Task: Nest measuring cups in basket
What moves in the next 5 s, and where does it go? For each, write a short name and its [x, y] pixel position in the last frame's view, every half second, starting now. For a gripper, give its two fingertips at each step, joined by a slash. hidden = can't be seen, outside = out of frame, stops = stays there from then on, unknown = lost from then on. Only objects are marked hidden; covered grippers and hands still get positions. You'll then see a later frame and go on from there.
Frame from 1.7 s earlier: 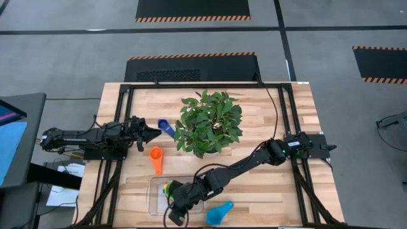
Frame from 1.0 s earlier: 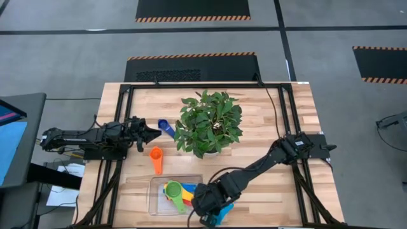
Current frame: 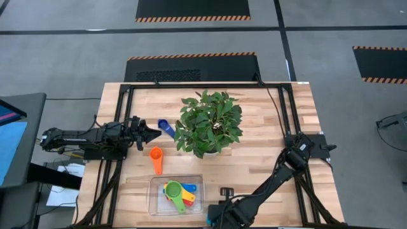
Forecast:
teal measuring cup: [218, 214] hidden hidden hidden hidden hidden [193, 207] [179, 198] [171, 192] stops
robot's right gripper: [220, 212]/[220, 208] [211, 215]/[212, 209] [210, 213]/[210, 205] [213, 213]/[213, 205] [217, 210]/[217, 202] [220, 208]/[220, 207] [213, 209]/[213, 208] [177, 190]/[177, 190] [169, 188]/[169, 188] [177, 186]/[177, 186] [176, 186]/[177, 186]

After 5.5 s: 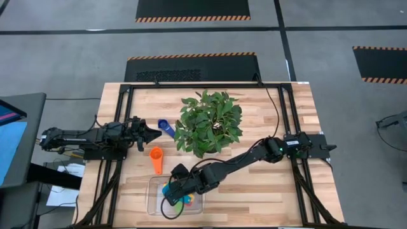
robot's left gripper: [162, 132]/[162, 134] [162, 132]/[162, 134] [162, 133]/[162, 134] [162, 133]/[162, 134] [162, 133]/[162, 134] [162, 133]/[162, 134] [162, 133]/[162, 134] [162, 133]/[162, 134] [151, 140]/[150, 141] [147, 138]/[147, 138] [165, 180]/[165, 180]
robot's right gripper: [173, 188]/[174, 187] [172, 189]/[174, 188] [171, 188]/[175, 184] [172, 192]/[177, 187] [172, 192]/[178, 186] [173, 196]/[178, 190] [177, 210]/[181, 205] outside/[170, 228] [173, 225]/[173, 225] [219, 196]/[219, 196] [228, 187]/[228, 186]

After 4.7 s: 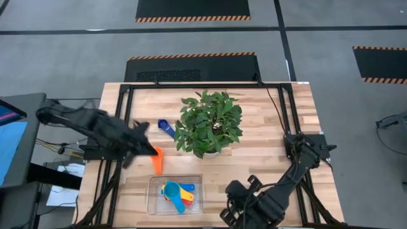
robot's left gripper: [158, 154]/[158, 154] [166, 189]/[166, 189] [169, 204]/[169, 204] [167, 208]/[167, 208] [170, 208]/[170, 208] [172, 208]/[172, 208] stops
robot's right gripper: [228, 191]/[228, 191] [227, 187]/[228, 186] [230, 192]/[231, 191] [230, 192]/[230, 191] [230, 192]/[230, 191] [221, 189]/[221, 189] [207, 189]/[207, 189] [202, 179]/[202, 179] [199, 170]/[199, 170] [194, 172]/[194, 172] [195, 175]/[195, 175]

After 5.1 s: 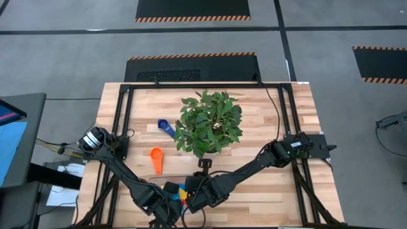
teal measuring cup: [172, 193] [173, 193] [173, 191] [172, 191] [170, 192] [166, 192] [165, 193] [165, 192] [164, 192] [164, 191] [167, 188]
yellow measuring cup: [176, 191] [176, 191] [175, 190] [175, 191] hidden [165, 193] [165, 193] [165, 193] [165, 193] [165, 193] [168, 191]
blue measuring cup: [176, 189] [176, 189] [176, 189] [175, 189] [172, 190] stops
robot's left gripper: [173, 212]/[173, 212] [176, 208]/[176, 208] [182, 204]/[182, 204] [186, 199]/[186, 199] [183, 200]/[183, 200] [169, 213]/[169, 213] [168, 212]/[168, 212] [174, 208]/[174, 208] [173, 207]/[173, 207] [172, 208]/[172, 208] [175, 201]/[175, 201]

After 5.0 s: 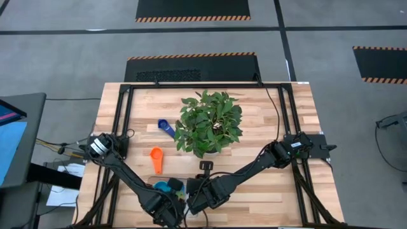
robot's left gripper: [175, 201]/[175, 201] [180, 197]/[180, 197] [181, 194]/[181, 194] [178, 202]/[178, 202] [181, 195]/[181, 195] [177, 195]/[177, 195] [159, 197]/[159, 197] [150, 190]/[150, 190] [153, 174]/[153, 174] [169, 159]/[169, 159] [165, 164]/[165, 164]
robot's right gripper: [196, 176]/[196, 176] [196, 176]/[196, 176] [197, 176]/[197, 176] [196, 176]/[196, 176] [197, 176]/[197, 176] [197, 177]/[197, 177] [217, 178]/[217, 178] [229, 189]/[229, 189] [227, 153]/[227, 153] [252, 148]/[252, 148] [239, 158]/[239, 158]

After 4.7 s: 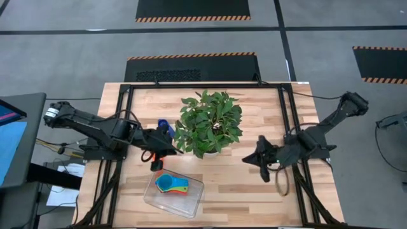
teal measuring cup: [170, 183] [170, 183] [170, 183] [170, 184] [169, 188] [168, 191] stops
green measuring cup: [170, 185] [170, 185] [170, 185] [170, 186] [169, 190] [169, 193] stops
yellow measuring cup: [170, 186] [170, 186] [170, 186] [170, 187] [169, 191] [168, 195] stops
red measuring cup: [170, 188] [170, 188] [170, 188] [170, 189] [169, 192] [169, 196] stops
clear plastic basket: [174, 193] [174, 193] [174, 193] [174, 194] [174, 197] [174, 200] stops
robot's left gripper: [177, 153]/[177, 153] [155, 171]/[155, 171] [160, 160]/[160, 160] [161, 169]/[161, 169] [160, 178]/[160, 178] [161, 150]/[161, 150] [149, 127]/[149, 127] [152, 143]/[152, 143] [152, 143]/[154, 146] [152, 146]/[156, 152] [153, 149]/[157, 154]

